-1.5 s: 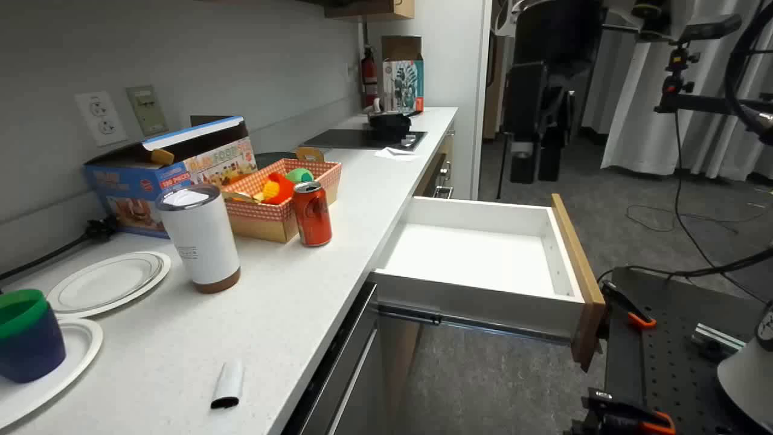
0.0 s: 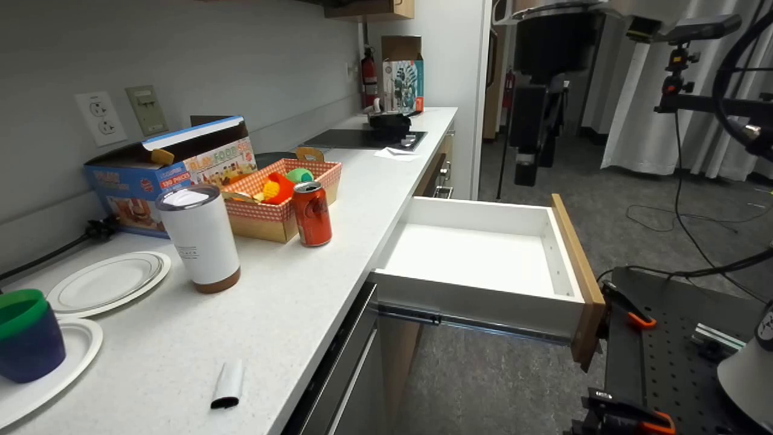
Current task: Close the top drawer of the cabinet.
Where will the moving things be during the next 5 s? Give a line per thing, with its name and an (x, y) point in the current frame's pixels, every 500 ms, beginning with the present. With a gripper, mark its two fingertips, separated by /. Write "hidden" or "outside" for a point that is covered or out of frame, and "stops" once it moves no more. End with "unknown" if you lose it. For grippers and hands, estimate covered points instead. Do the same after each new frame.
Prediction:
gripper: (543, 165)/(525, 182) (536, 161)/(517, 179) (528, 149)/(508, 171) (528, 135)/(499, 160) (527, 135)/(498, 160) (534, 128)/(498, 154) (535, 128)/(498, 154) (535, 128)/(498, 154) (535, 128)/(498, 154) (538, 117)/(500, 139) (566, 100)/(527, 111)

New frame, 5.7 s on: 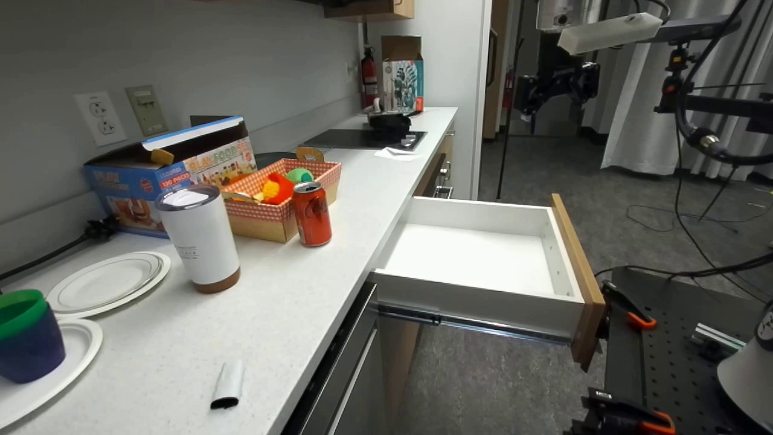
white drawer with wooden front: (483, 265) (483, 265) (483, 265) (486, 265) (492, 266) (494, 266) (494, 266) (494, 266) (488, 265) (466, 263) (429, 259)
gripper: (571, 122)/(531, 131) (586, 142)/(546, 150) (591, 185)/(552, 191) (599, 212)/(560, 217) (610, 216)/(570, 221) (606, 211)/(566, 213) (628, 214)/(585, 217) (647, 223)/(600, 229) (630, 224)/(586, 227) (600, 222)/(559, 222) (557, 214)/(520, 213)

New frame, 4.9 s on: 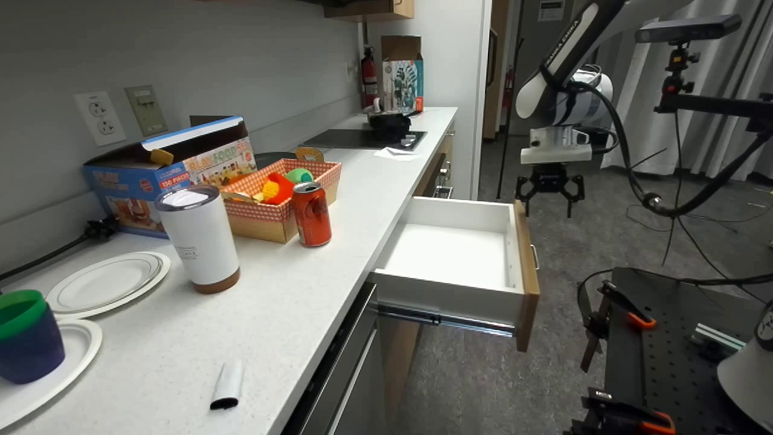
white drawer with wooden front: (438, 260) (402, 256) (373, 253) (344, 251) (327, 249) stops
gripper: (567, 216)/(530, 215) (529, 213)/(495, 211) (502, 209)/(470, 208) (468, 208)/(438, 205) (443, 200)/(413, 193) (448, 197)/(418, 190) (476, 201)/(441, 195) (498, 189)/(462, 185) (517, 177)/(481, 170) stops

